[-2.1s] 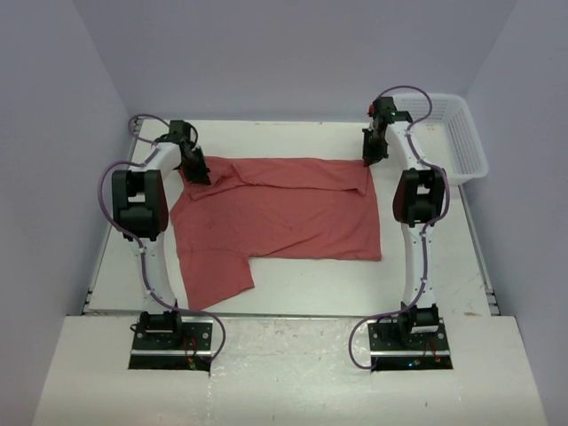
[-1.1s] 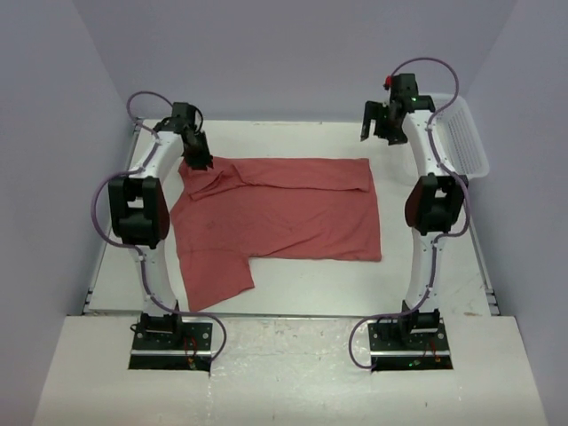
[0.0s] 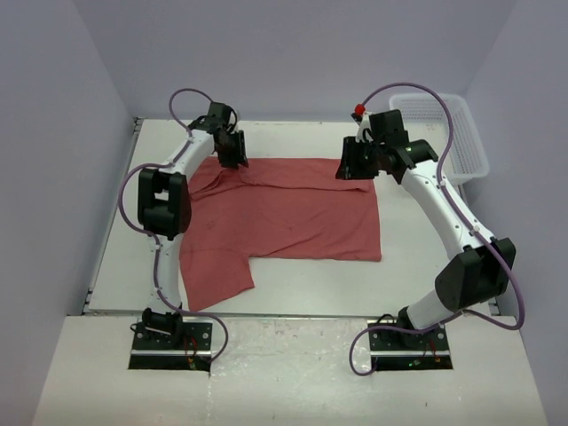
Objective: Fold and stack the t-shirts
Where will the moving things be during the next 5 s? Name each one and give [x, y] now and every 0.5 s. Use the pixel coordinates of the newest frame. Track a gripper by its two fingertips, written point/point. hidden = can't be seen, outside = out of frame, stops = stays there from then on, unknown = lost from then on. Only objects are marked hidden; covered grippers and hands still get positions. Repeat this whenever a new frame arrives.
robot's left gripper: [240, 168]/[248, 166] [232, 166]/[242, 166] [229, 159]/[240, 159] [230, 165]/[239, 165] [234, 167]/[234, 167] [245, 176]/[245, 176] [230, 206]/[242, 205] [229, 184]/[247, 182] [184, 201]/[200, 193] [185, 201]/[197, 193] [181, 197]/[192, 189]
robot's right gripper: [337, 175]/[346, 175] [336, 180]/[343, 179] [335, 181]/[342, 181] [335, 183]/[342, 183] [335, 185]/[342, 185] [332, 186]/[339, 186] [332, 187]/[338, 187] [327, 190]/[335, 190] [326, 196]/[334, 195] [326, 199]/[334, 199] [324, 202]/[331, 201]

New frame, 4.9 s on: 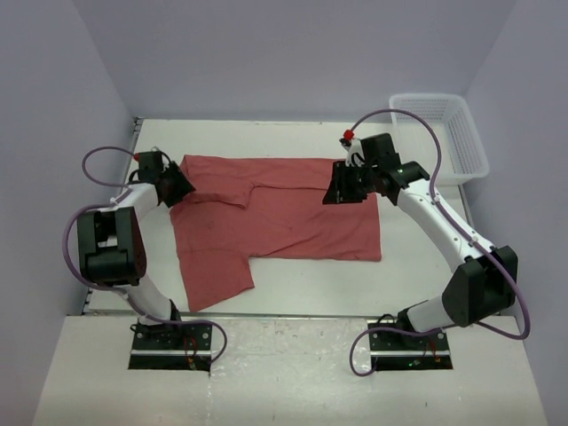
robot's left gripper: [182, 198]/[194, 189] [188, 194]/[198, 186] [192, 196]/[201, 189] [190, 196]/[200, 188] [191, 196]/[200, 189] [194, 198]/[200, 194] [197, 195]/[197, 195] [195, 216]/[205, 208] [188, 172]/[198, 165] [200, 184]/[208, 179] [202, 183]/[210, 178]
robot's right gripper: [324, 201]/[331, 200] [322, 204]/[329, 203] [320, 205]/[327, 205] [319, 205]/[325, 204] [319, 204]/[325, 204] [319, 204]/[325, 204] [317, 204]/[324, 204] [316, 205]/[323, 204] [279, 199]/[287, 199] [237, 195]/[246, 195] [237, 201]/[246, 200]

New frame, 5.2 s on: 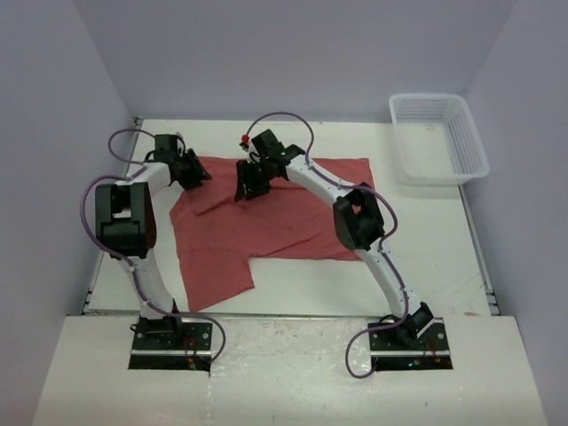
red t-shirt: [266, 217] [266, 217] [266, 217] [266, 217] [266, 217] [267, 218] [267, 220] [267, 225] [268, 230] stops
robot's left gripper: [203, 183]/[211, 178] [205, 184]/[213, 178] [205, 177]/[213, 172] [203, 178]/[211, 172] [203, 179]/[211, 173] [204, 183]/[211, 178] [205, 185]/[211, 180] [203, 189]/[210, 185] [200, 200]/[207, 195] [202, 200]/[209, 195] [205, 201]/[213, 196]
robot's right gripper: [236, 200]/[245, 199] [239, 200]/[248, 199] [240, 201]/[249, 202] [242, 203]/[246, 204] [248, 209]/[250, 209] [278, 221]/[278, 221] [285, 239]/[285, 239] [287, 250]/[287, 250] [294, 258]/[294, 258] [269, 239]/[289, 234] [242, 222]/[258, 218]

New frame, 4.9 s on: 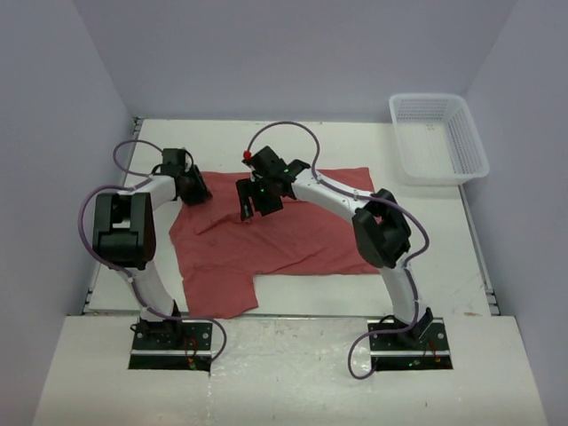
robot's left gripper: [204, 200]/[211, 196] [205, 201]/[213, 197] [205, 201]/[213, 196] [204, 199]/[213, 195] [199, 200]/[207, 195] [199, 198]/[207, 193] [199, 197]/[207, 193] [199, 197]/[207, 193] [185, 192]/[199, 184] [188, 219]/[202, 212] [190, 226]/[202, 218]
robot's right gripper: [243, 219]/[261, 214] [239, 218]/[251, 216] [241, 225]/[252, 222] [243, 224]/[248, 224] [245, 223]/[246, 223] [245, 220]/[246, 219] [241, 213]/[242, 213] [233, 212]/[242, 210] [252, 230]/[268, 226] [282, 225]/[296, 221] [302, 228]/[316, 223]

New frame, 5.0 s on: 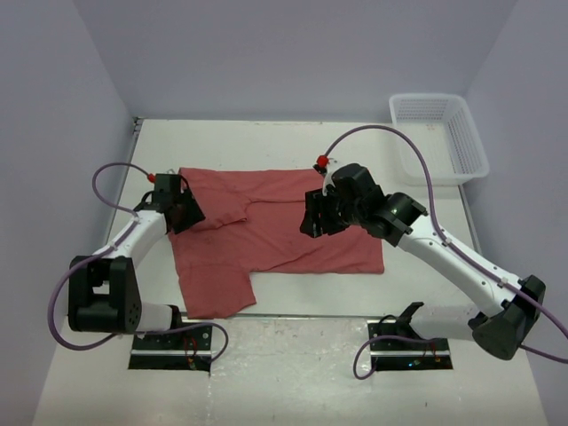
robot's left gripper: [189, 225]/[203, 218] [191, 228]/[203, 221] [195, 225]/[199, 223] [194, 210]/[194, 210] [189, 204]/[197, 200] [185, 216]/[201, 207] [188, 232]/[201, 225] [188, 230]/[199, 224] [194, 223]/[194, 223] [196, 203]/[196, 203] [201, 204]/[201, 204]
robot's right gripper: [301, 228]/[316, 223] [306, 229]/[321, 224] [305, 232]/[319, 228] [305, 234]/[319, 230] [305, 235]/[319, 231] [303, 236]/[317, 233] [304, 241]/[318, 237] [304, 242]/[318, 238] [303, 244]/[316, 240] [300, 247]/[313, 243] [260, 210]/[273, 207]

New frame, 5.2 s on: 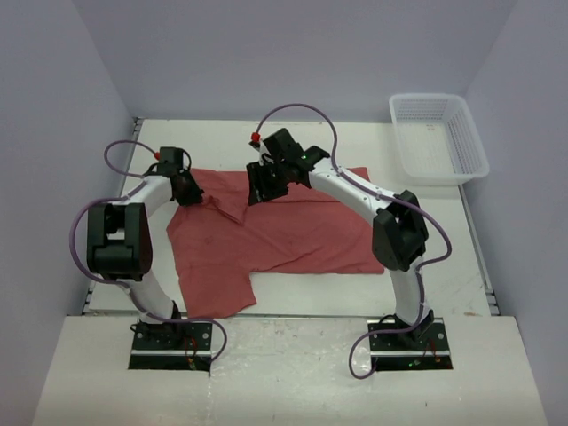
robot's left gripper: [201, 200]/[201, 200] [203, 181]/[213, 174] [200, 188]/[211, 181] [196, 182]/[207, 176] [200, 183]/[211, 178] [205, 181]/[215, 175] [205, 184]/[214, 178] [205, 187]/[209, 185] [206, 188]/[208, 187] [202, 192]/[203, 192] [200, 230]/[204, 227]
robot's right gripper: [250, 203]/[262, 200] [247, 209]/[257, 206] [258, 224]/[268, 221] [258, 221]/[268, 218] [258, 220]/[269, 217] [259, 221]/[269, 218] [259, 221]/[269, 218] [259, 222]/[269, 218] [259, 222]/[269, 219] [265, 227]/[275, 225] [260, 225]/[271, 222]

